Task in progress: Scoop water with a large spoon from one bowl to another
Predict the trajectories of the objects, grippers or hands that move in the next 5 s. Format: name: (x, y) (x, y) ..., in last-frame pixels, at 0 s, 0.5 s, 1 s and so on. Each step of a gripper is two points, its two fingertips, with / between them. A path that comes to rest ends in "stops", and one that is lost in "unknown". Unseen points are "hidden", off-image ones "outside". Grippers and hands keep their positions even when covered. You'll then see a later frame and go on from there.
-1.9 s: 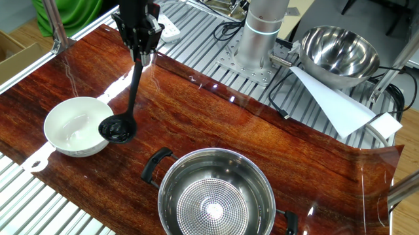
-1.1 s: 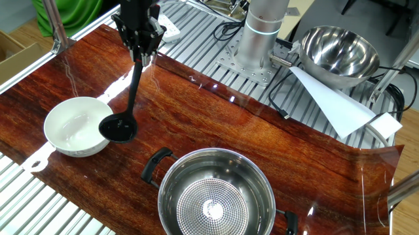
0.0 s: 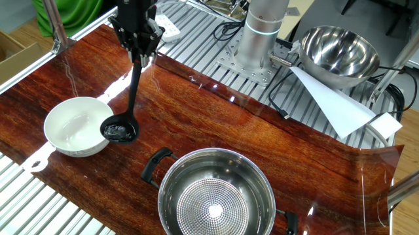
black ladle: (124, 113) (125, 113) (125, 112) (123, 111) (122, 110) (120, 109) (119, 108) (119, 108) (120, 108) (119, 104) (116, 101)
gripper: (142, 64)/(136, 61) (143, 64)/(136, 61) (143, 64)/(136, 61) (143, 64)/(136, 61) (143, 64)/(136, 60) (143, 64)/(137, 60) (142, 64)/(136, 60) (142, 64)/(136, 60) (143, 64)/(137, 60) (141, 59)/(135, 55) (138, 55)/(132, 52)

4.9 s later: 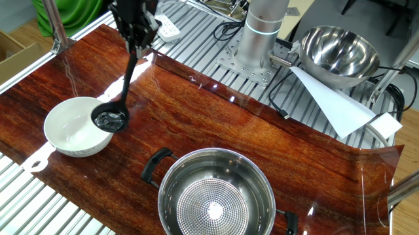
black ladle: (117, 101) (112, 100) (108, 100) (106, 100) stops
gripper: (138, 55)/(132, 52) (131, 53)/(125, 50) (126, 53)/(120, 49) (123, 52)/(117, 49) (119, 52)/(114, 49) (116, 52)/(111, 49) (113, 50)/(108, 48) stops

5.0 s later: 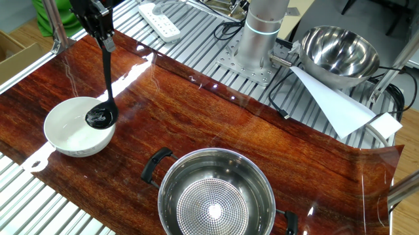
black ladle: (104, 99) (105, 99) (106, 99) (107, 98) (107, 98) (109, 97) (110, 96) stops

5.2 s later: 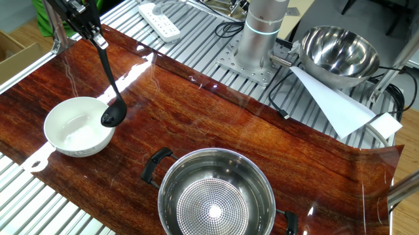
black ladle: (111, 95) (111, 95) (112, 95) (112, 94) (111, 95) (110, 97) (115, 99) (123, 100) (134, 101) (149, 101) (157, 102)
gripper: (105, 47)/(102, 47) (104, 47)/(101, 47) (104, 47)/(102, 47) (103, 46)/(101, 46) (105, 47)/(102, 47) (108, 48)/(103, 47) (117, 50)/(112, 48) (134, 52)/(128, 49) (149, 52)/(144, 48) (168, 53)/(163, 49) (176, 56)/(171, 52)

